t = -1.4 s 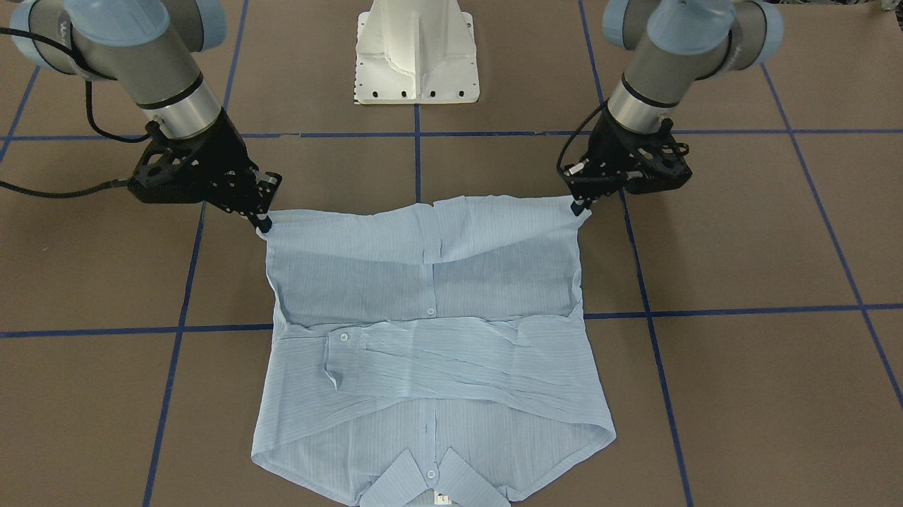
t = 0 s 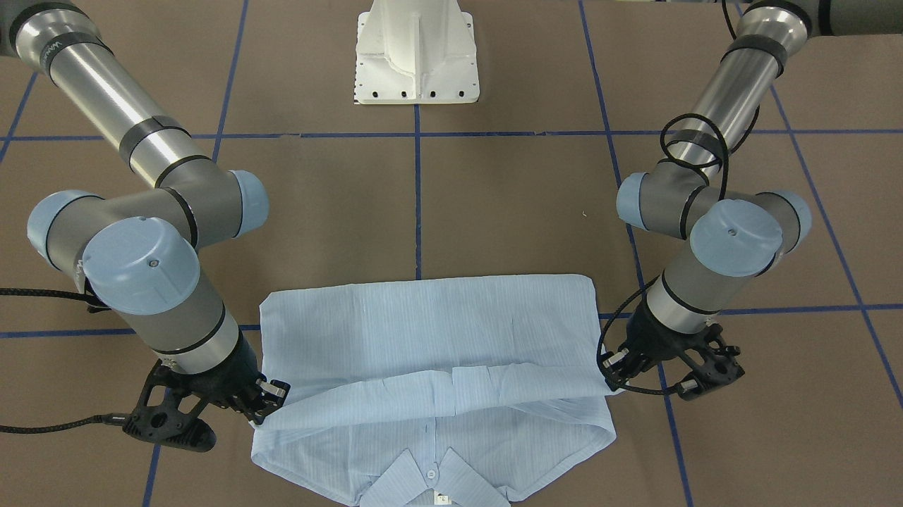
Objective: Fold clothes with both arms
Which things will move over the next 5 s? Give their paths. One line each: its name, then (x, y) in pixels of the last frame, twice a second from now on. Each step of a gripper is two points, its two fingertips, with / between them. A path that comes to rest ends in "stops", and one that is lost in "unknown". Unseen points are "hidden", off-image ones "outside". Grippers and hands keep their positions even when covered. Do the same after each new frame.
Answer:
light blue button-up shirt: (430, 383) (430, 383) (430, 383) (430, 383) (430, 383) (430, 383) (430, 383) (430, 383) (394, 332) (356, 279) (317, 226)
robot's left gripper: (610, 384)/(610, 385) (608, 396)/(608, 396) (608, 398)/(605, 399) (625, 392)/(593, 403) (643, 378)/(598, 392) (644, 376)/(599, 390) (647, 376)/(603, 390) (651, 377)/(606, 392) (655, 378)/(610, 393) (661, 368)/(618, 382) (659, 365)/(616, 379)
robot's right gripper: (259, 416)/(259, 416) (260, 425)/(259, 425) (263, 427)/(259, 427) (286, 406)/(241, 403) (298, 334)/(246, 337) (295, 317)/(245, 319) (296, 312)/(258, 314) (287, 309)/(280, 309) (263, 284)/(263, 284) (227, 181)/(226, 181) (263, 82)/(262, 82)

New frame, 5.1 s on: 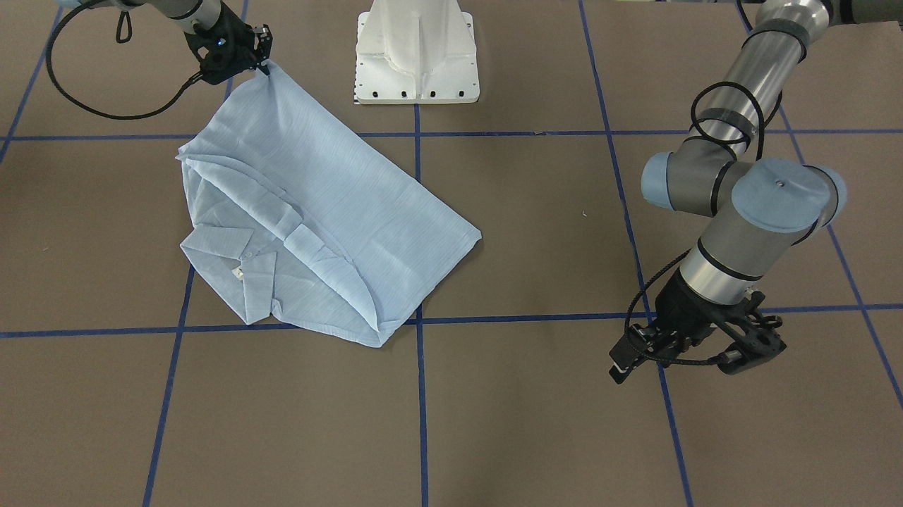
light blue button-up shirt: (312, 218) (312, 216) (313, 214) (313, 213) (313, 213) (313, 213) (313, 213) (313, 213) (313, 213) (328, 226) (354, 250)
robot's left gripper: (658, 365)/(615, 379) (641, 357)/(597, 369) (561, 293)/(518, 303) (490, 211)/(451, 225) (482, 203)/(446, 216) (484, 215)/(449, 228) (476, 224)/(443, 237) (473, 226)/(445, 237) (462, 226)/(449, 231) (460, 229)/(460, 229) (504, 280)/(504, 280)
robot's right gripper: (266, 73)/(266, 73) (303, 64)/(284, 77) (309, 105)/(265, 130) (280, 143)/(233, 164) (282, 152)/(234, 172) (282, 157)/(234, 176) stops

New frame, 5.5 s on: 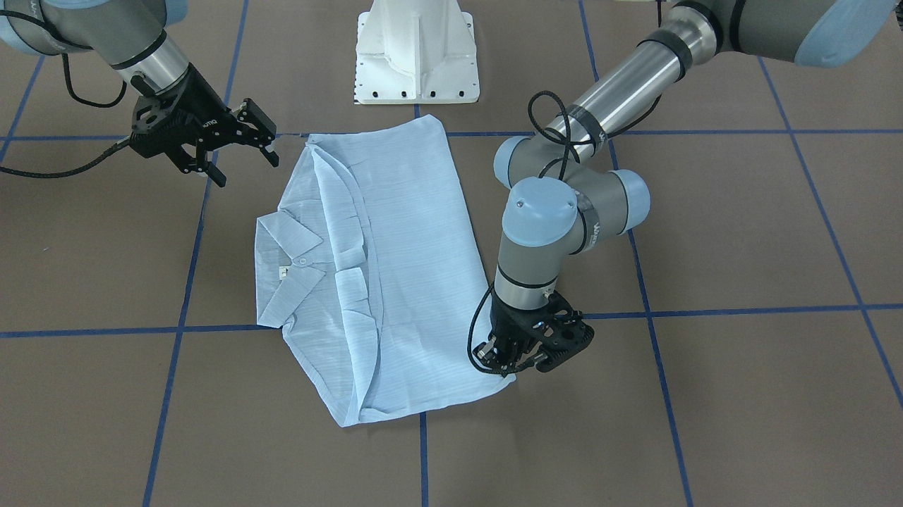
light blue button-up shirt: (381, 275) (391, 287) (401, 300) (406, 307) stops
robot's left gripper: (504, 370)/(504, 370) (517, 422)/(516, 423) (534, 429)/(517, 436) (599, 380)/(550, 394) (633, 310)/(584, 321) (633, 300)/(584, 310) (630, 300)/(582, 310) (625, 299)/(576, 308) (614, 294)/(565, 303) (609, 292)/(561, 300) (576, 258)/(530, 265)
robot's right gripper: (276, 165)/(227, 184) (274, 172)/(225, 190) (285, 179)/(235, 197) (329, 187)/(280, 205) (380, 185)/(332, 199) (390, 187)/(345, 199) (382, 192)/(338, 204) (367, 201)/(322, 213) (298, 208)/(250, 219) (253, 204)/(201, 216) (283, 194)/(232, 210)

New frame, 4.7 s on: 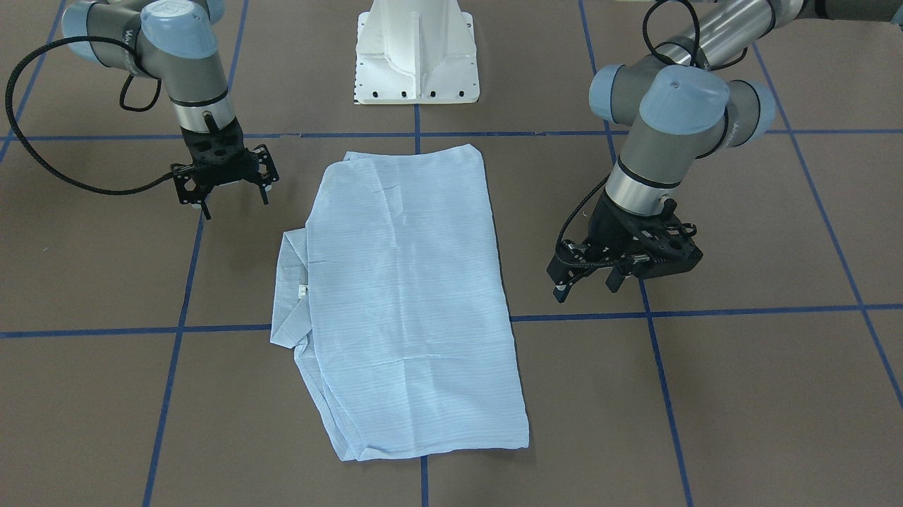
robot's left gripper: (607, 290)/(559, 298) (553, 225)/(510, 232) (502, 143)/(465, 151) (490, 152)/(457, 162) (484, 157)/(456, 166) (477, 159)/(460, 165) (466, 158)/(466, 158) stops
robot's right gripper: (263, 203)/(211, 217) (289, 190)/(239, 205) (304, 180)/(254, 193) (309, 175)/(260, 189) (310, 175)/(261, 188) (310, 174)/(261, 188) (312, 171)/(263, 184) (358, 153)/(313, 154) (383, 156)/(343, 142) (382, 168)/(346, 149) (379, 166)/(343, 147)

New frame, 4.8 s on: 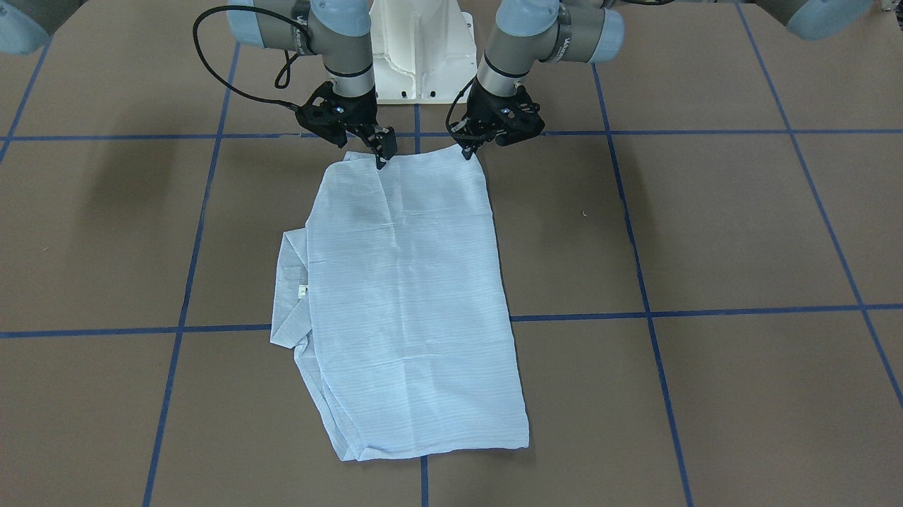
light blue button-up shirt: (406, 307) (406, 307) (406, 307) (406, 307) (406, 305) (406, 303) (404, 280) (404, 240) (408, 194) (409, 205) (409, 227)
robot's left gripper: (466, 158)/(465, 158) (467, 159)/(466, 159) (467, 159)/(466, 159) (467, 159)/(466, 159) (467, 160)/(467, 160) (467, 160)/(467, 160) (468, 140)/(468, 140) (477, 69)/(476, 69) (481, 42)/(481, 43) (491, 98)/(491, 98) (499, 179)/(499, 179)
robot's right gripper: (379, 167)/(344, 148) (380, 166)/(344, 147) (380, 170)/(344, 152) (376, 170)/(349, 156) (373, 167)/(362, 161) (375, 160)/(374, 159) (372, 140)/(371, 140) (380, 75)/(379, 75) (380, 54)/(379, 54) (376, 109)/(375, 109) (366, 187)/(365, 187)

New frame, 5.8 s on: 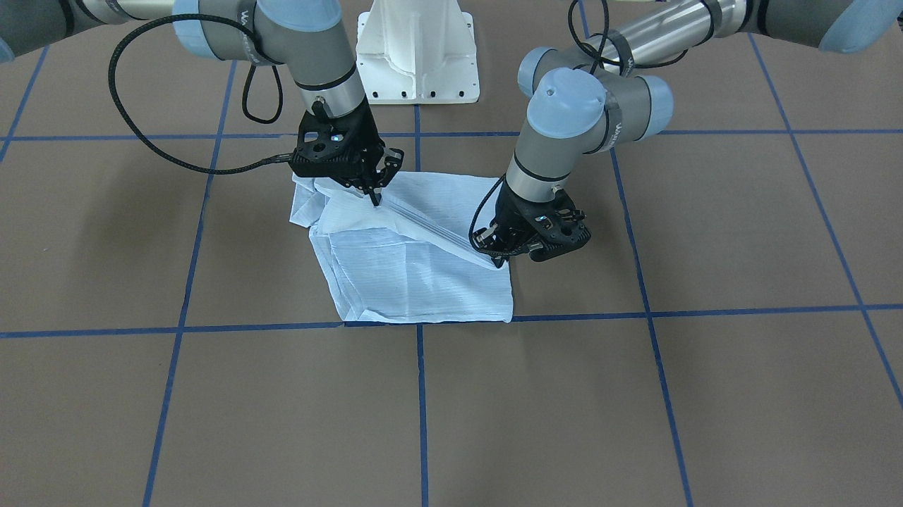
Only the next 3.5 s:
robot's left gripper: (499, 264)/(498, 264) (500, 261)/(500, 261) (503, 261)/(502, 261) (503, 261)/(502, 261) (513, 257)/(491, 264) (526, 249)/(482, 264) stops
robot's right gripper: (375, 203)/(374, 203) (375, 202)/(374, 202) (377, 203)/(372, 203) (384, 202)/(365, 202) (399, 196)/(346, 197) stops

